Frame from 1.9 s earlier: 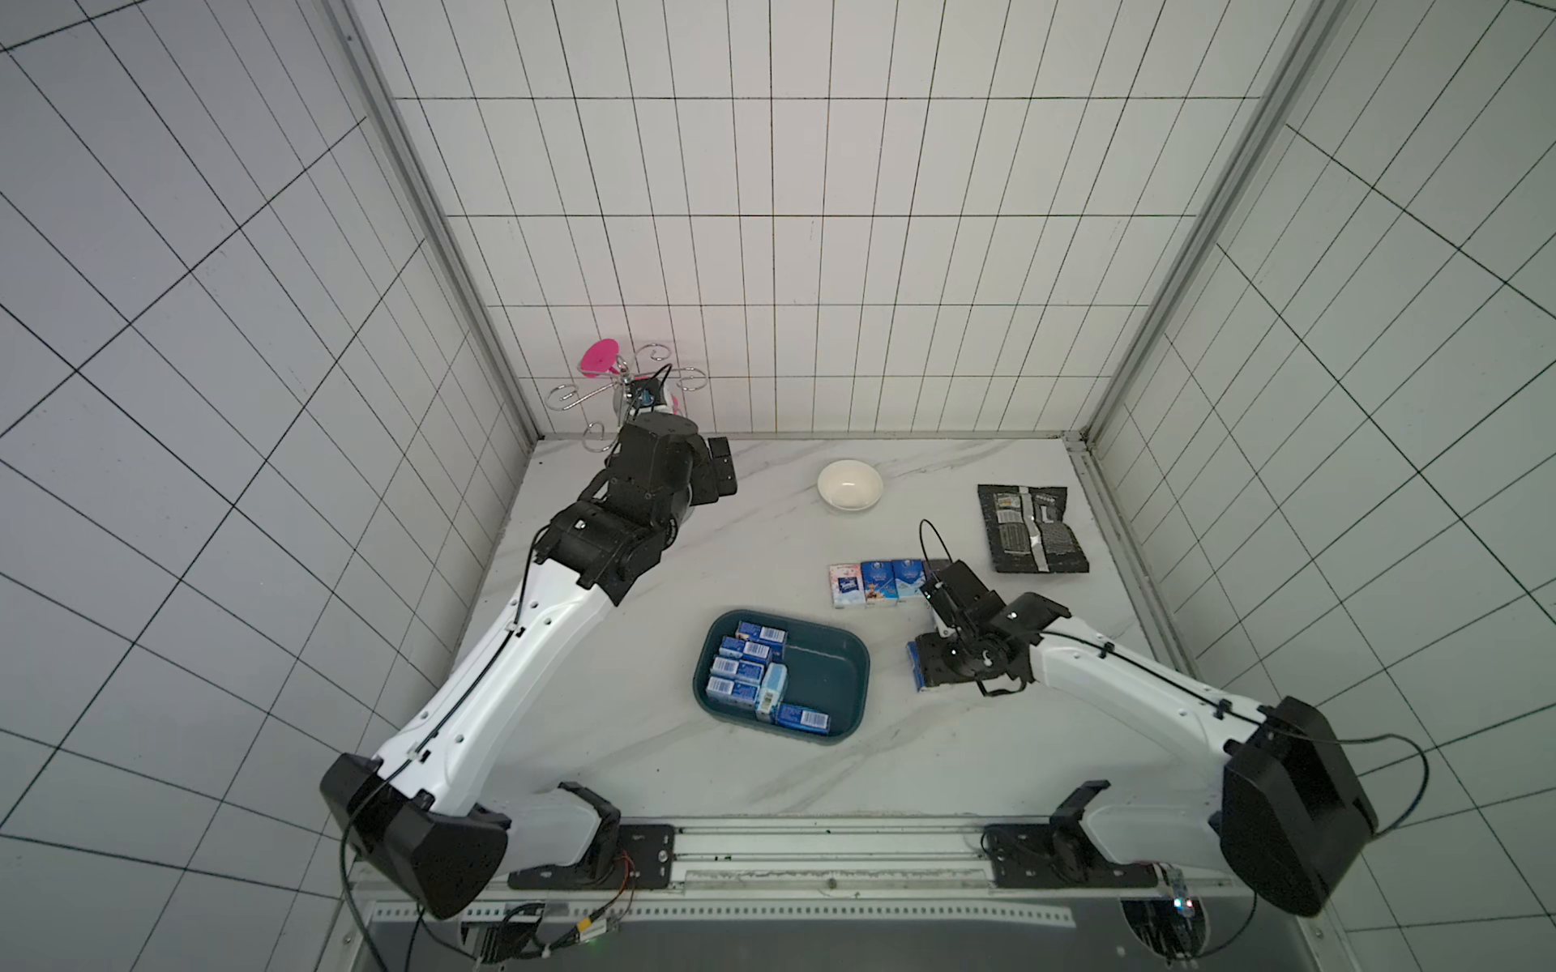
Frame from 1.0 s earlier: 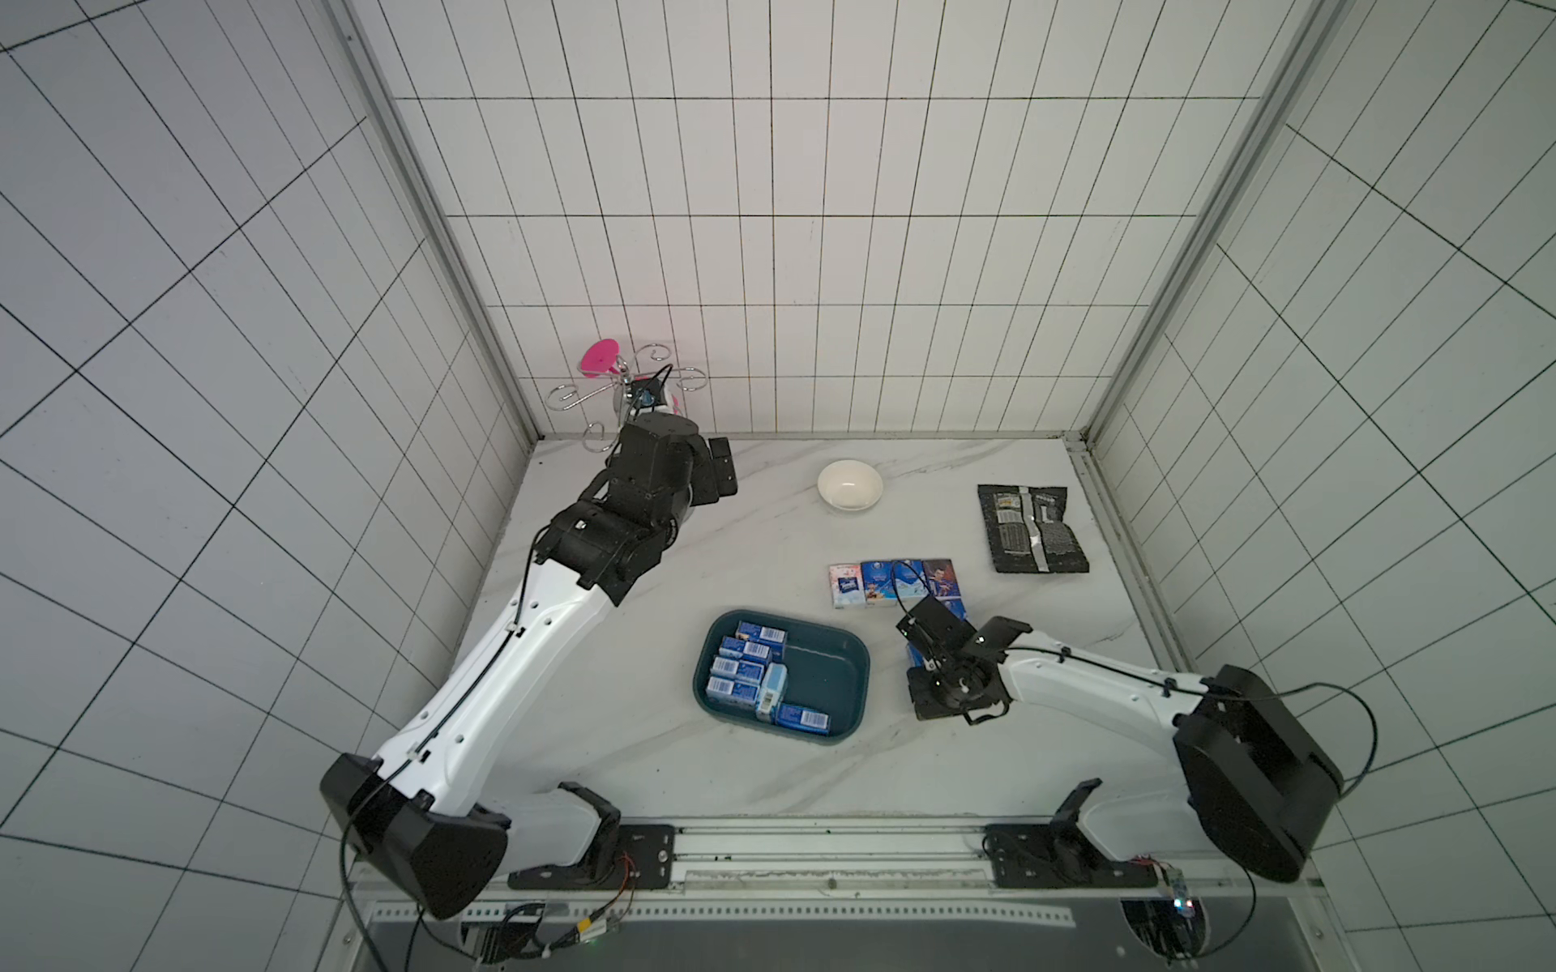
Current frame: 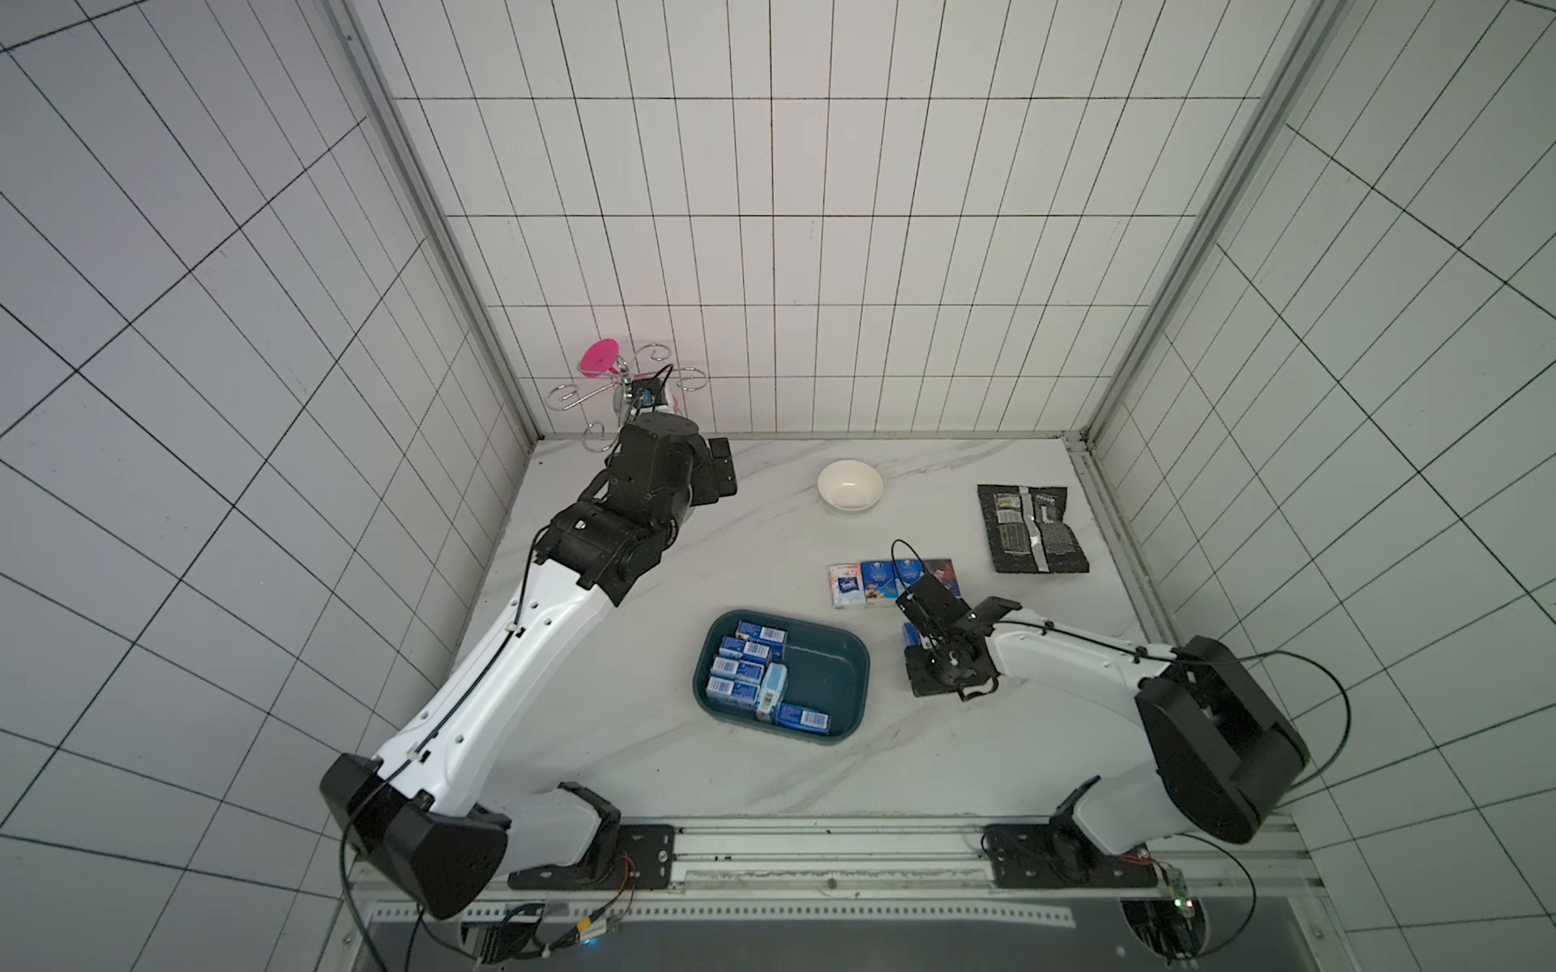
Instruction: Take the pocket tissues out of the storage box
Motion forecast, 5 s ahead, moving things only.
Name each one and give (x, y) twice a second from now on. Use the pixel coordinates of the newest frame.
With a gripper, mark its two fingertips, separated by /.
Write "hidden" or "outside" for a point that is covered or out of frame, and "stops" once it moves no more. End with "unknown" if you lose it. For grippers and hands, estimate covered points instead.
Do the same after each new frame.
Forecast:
robot's right gripper: (928, 679)/(929, 679) (923, 658)/(924, 658) (917, 651)/(920, 651) (904, 641)/(908, 641) (881, 626)/(883, 626) (887, 622)/(890, 622) (891, 620)/(893, 619) (893, 618)/(895, 618) (888, 609)/(890, 609) (969, 582)/(971, 583) (986, 619)/(987, 620)

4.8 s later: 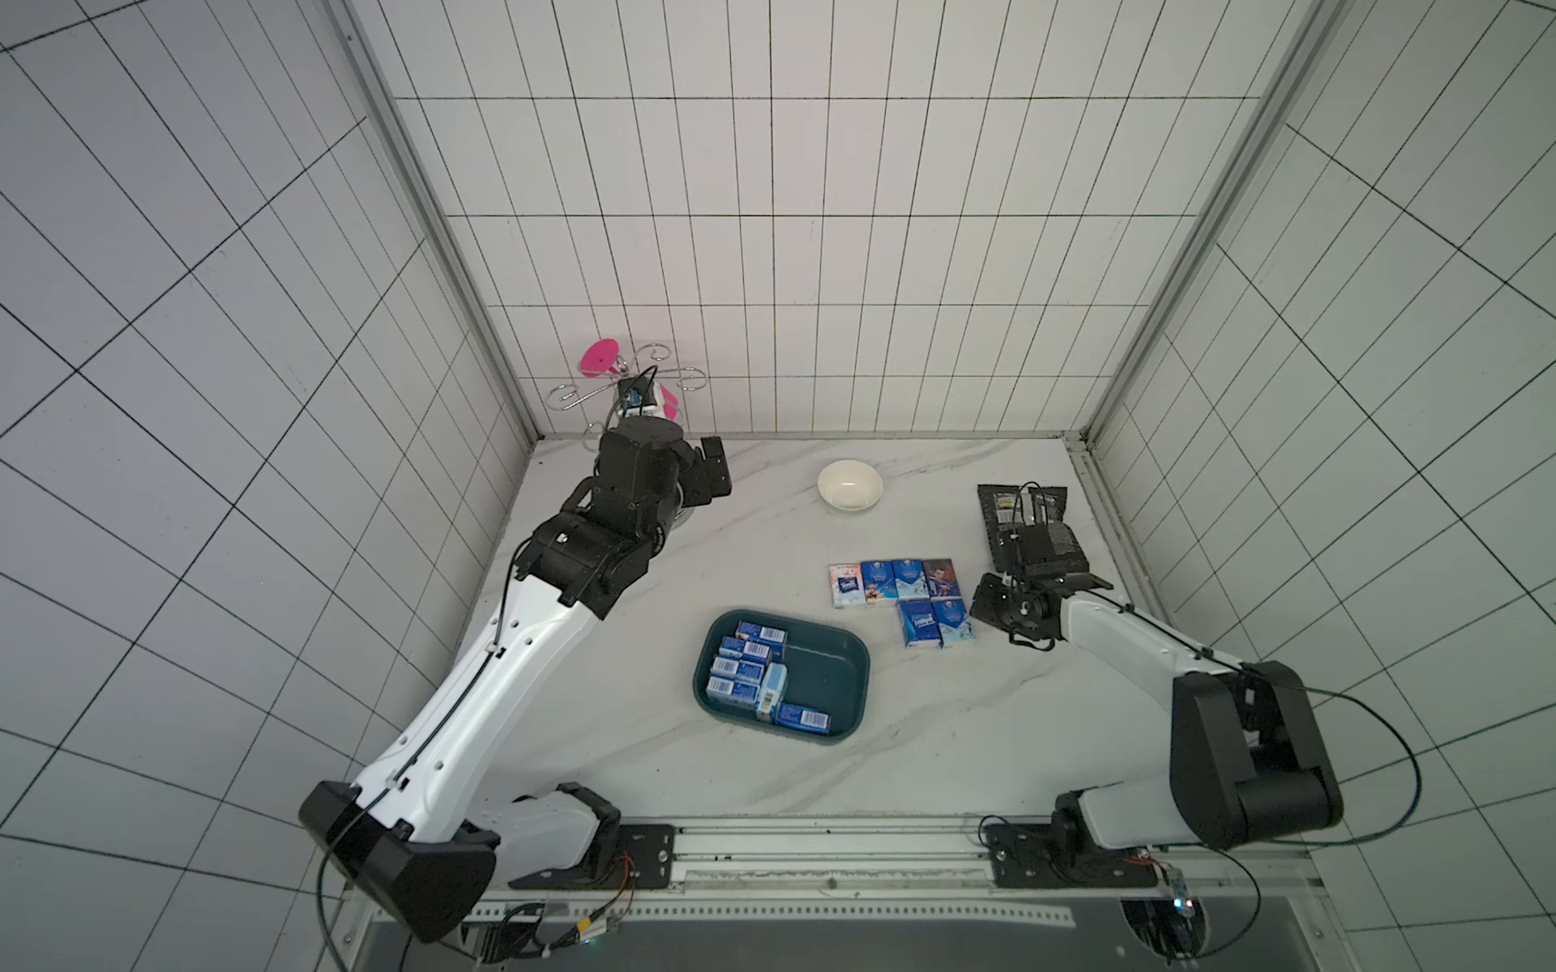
robot's right gripper: (988, 609)/(990, 609) (978, 623)/(980, 624) (974, 620)/(975, 620) (976, 622)/(978, 623) (953, 594)/(975, 598) (817, 620)/(847, 607) (780, 652)/(806, 635) (772, 648)/(796, 631) (776, 650)/(800, 634) (772, 647)/(788, 636) (774, 643)/(802, 629)

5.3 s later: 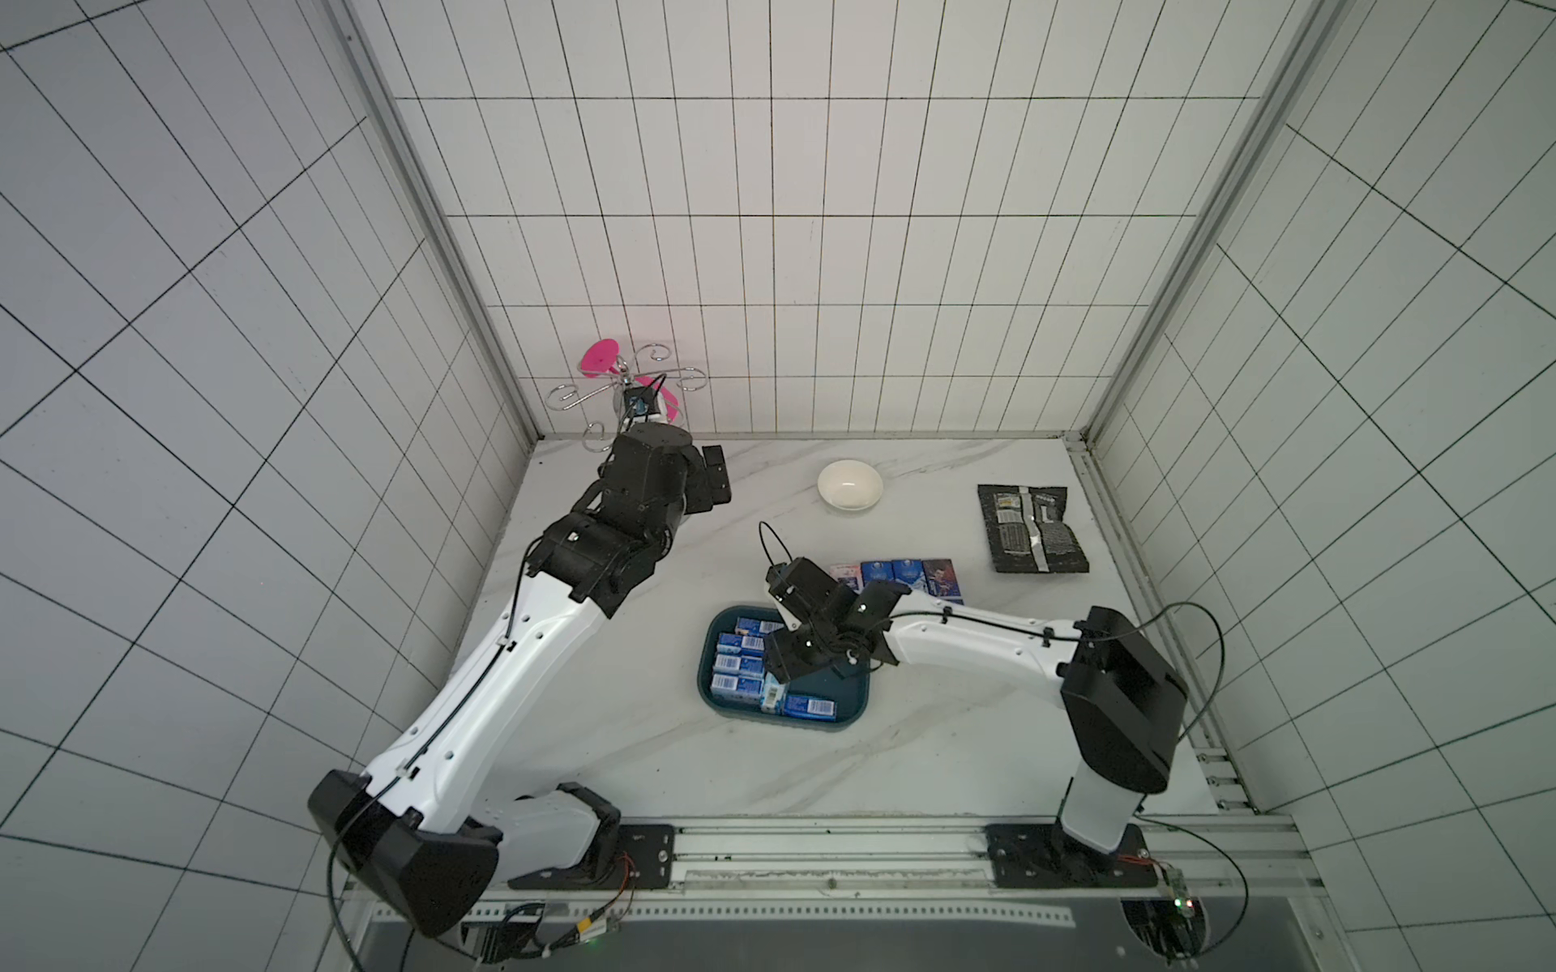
light blue and white tissue pack: (776, 685) (776, 685) (776, 685) (848, 679) (913, 682) (936, 716) (934, 712) stops
robot's right gripper: (765, 663)/(794, 652) (767, 671)/(791, 664) (772, 668)/(780, 666) (804, 622)/(813, 619) (914, 663)/(926, 660) (924, 691)/(943, 683) (905, 666)/(947, 656) (914, 696)/(958, 703) (901, 695)/(944, 706) (917, 696)/(961, 709) (902, 699)/(944, 715)

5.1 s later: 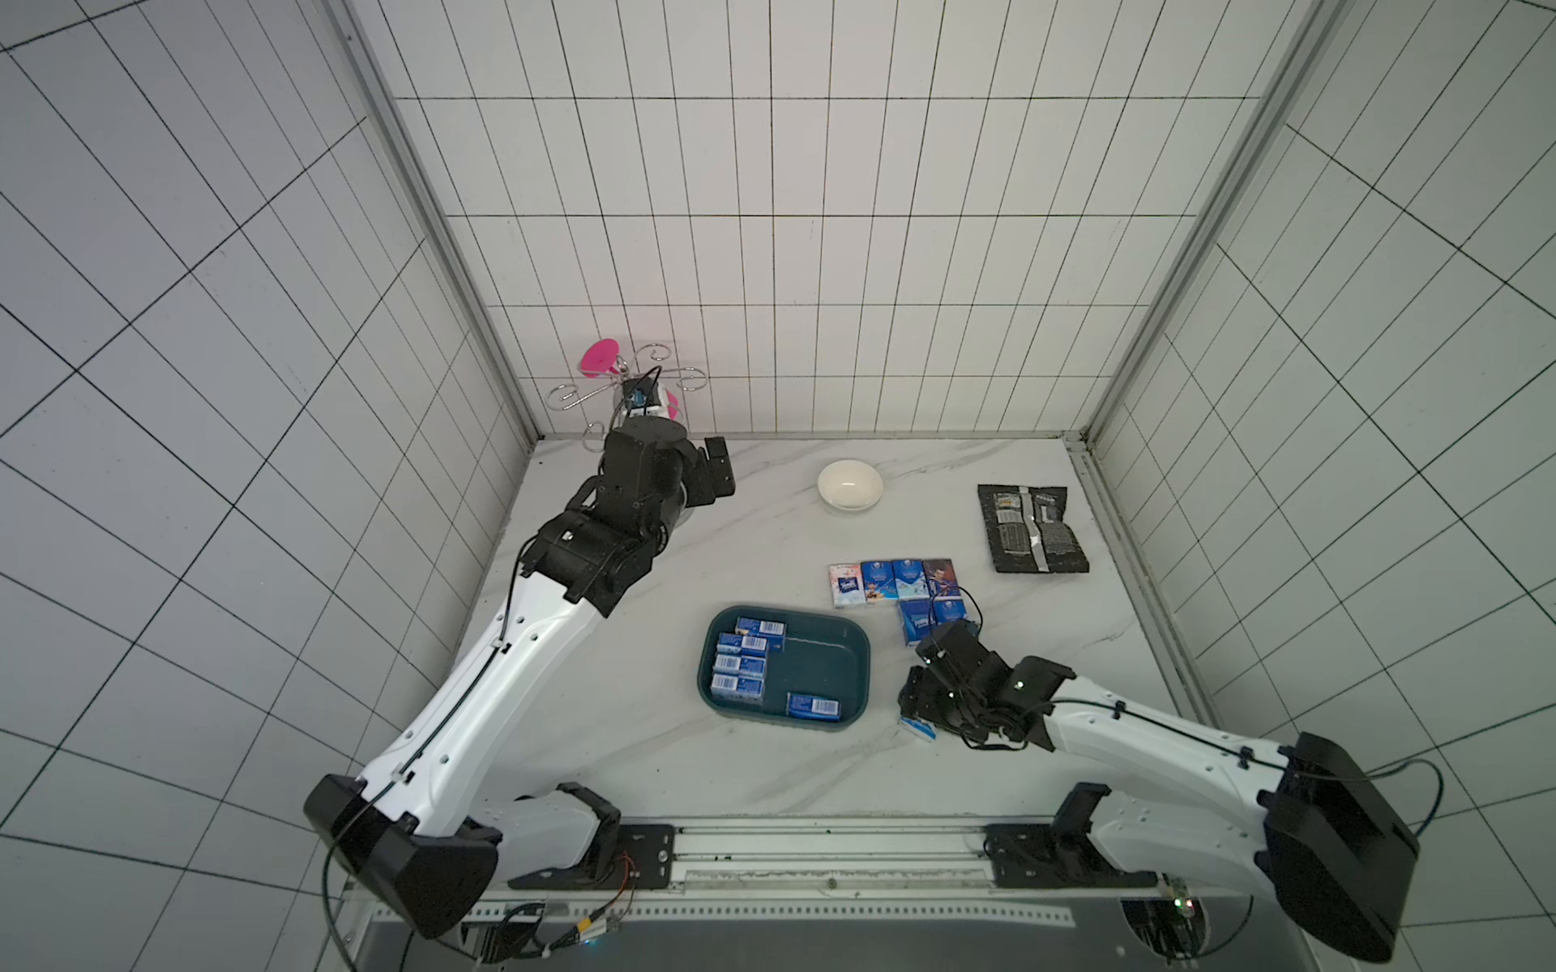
light blue and white tissue pack: (924, 710) (914, 700) (892, 654) (889, 635) stops
robot's right gripper: (900, 699)/(942, 715) (899, 697)/(928, 705) (879, 651)/(907, 653) (869, 630)/(896, 629) (869, 629)/(897, 627) (867, 623)/(900, 622) (859, 627)/(876, 625) (846, 637)/(853, 636) (848, 632)/(856, 631) (853, 623)/(860, 622) (855, 621)/(863, 620)

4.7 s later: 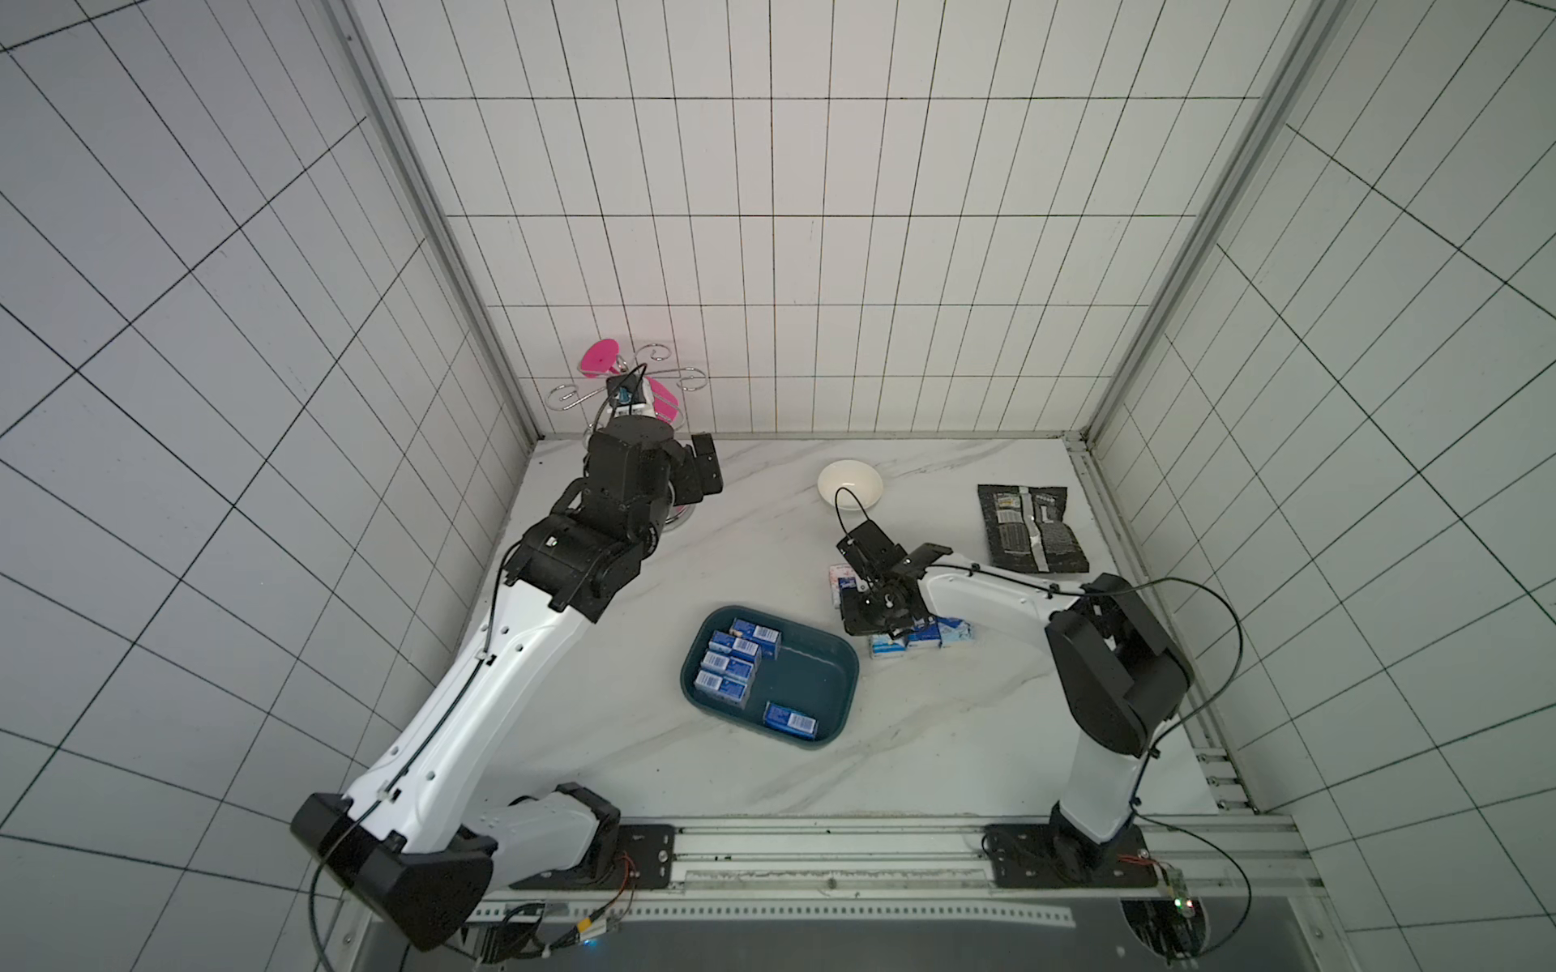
robot's right gripper: (853, 622)/(861, 622) (855, 621)/(863, 620) (850, 631)/(858, 630) (863, 653)/(872, 652) (862, 646)/(871, 645) (857, 631)/(866, 630) (846, 625)/(857, 624) (812, 647)/(834, 635) (780, 658)/(803, 641) (768, 650)/(789, 633) (764, 646)/(778, 635)

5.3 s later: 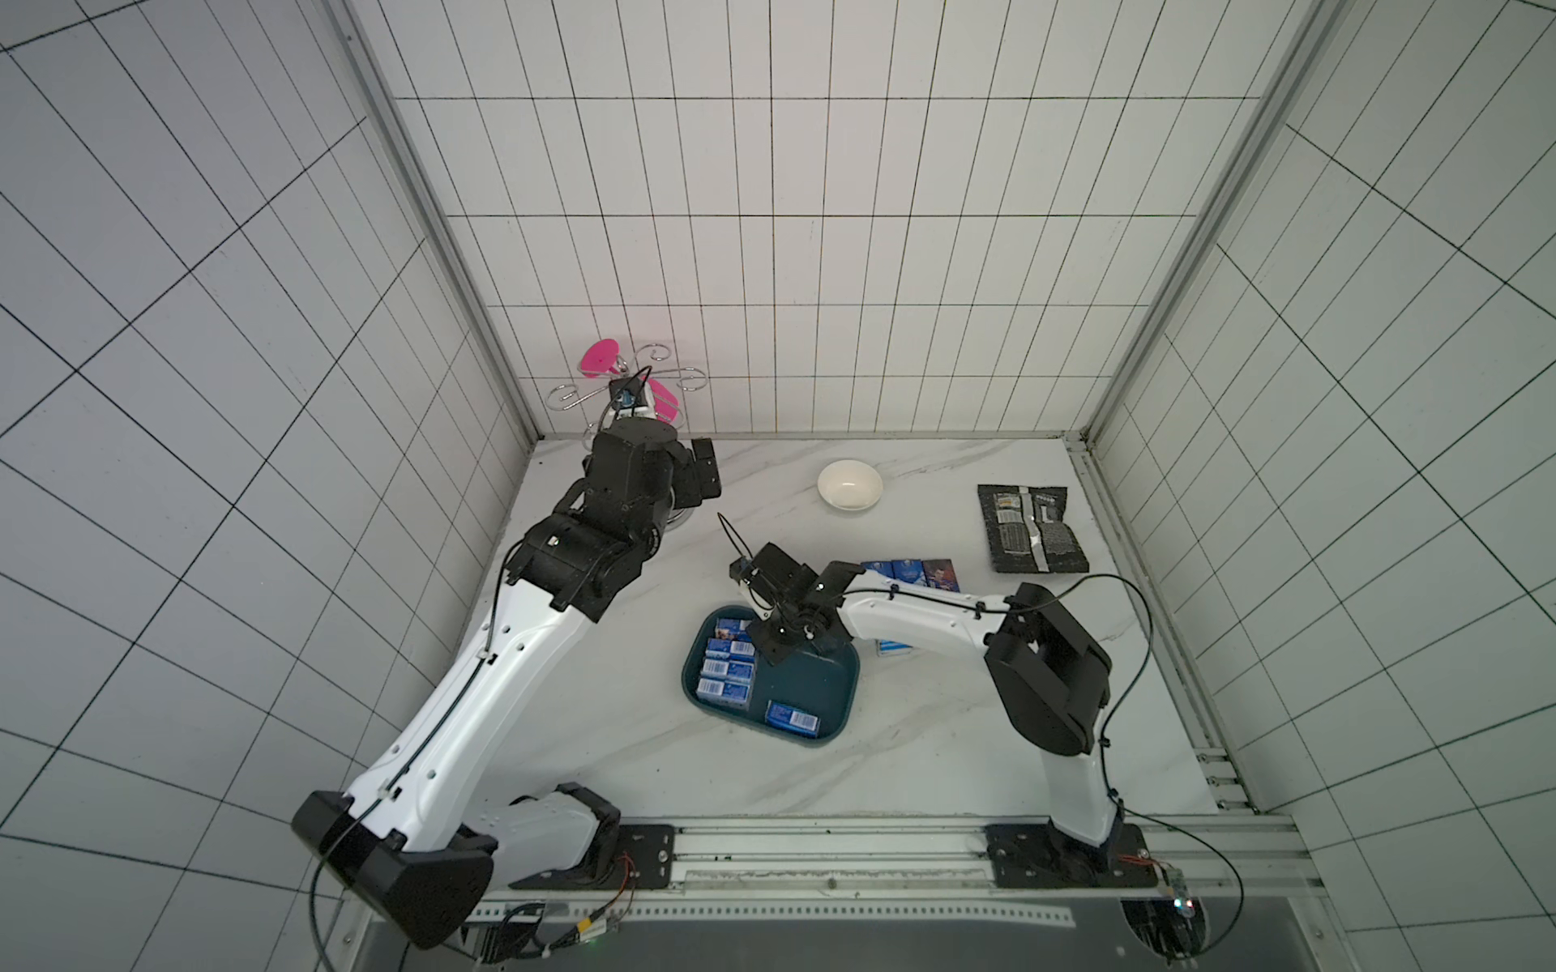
dark blue tissue pack: (742, 629) (742, 632) (742, 633) (741, 636) (739, 639) (737, 642) (737, 642) (739, 642) (739, 633) (792, 610) (861, 631)
robot's right gripper: (760, 641)/(768, 635) (755, 636)/(767, 626) (748, 628)/(762, 616) (747, 640)/(762, 626) (746, 641)/(762, 626) (742, 645)/(757, 630) (744, 645)/(762, 625) (751, 649)/(764, 634) (750, 641)/(756, 635) (788, 609)/(795, 605) (877, 635)/(884, 633)

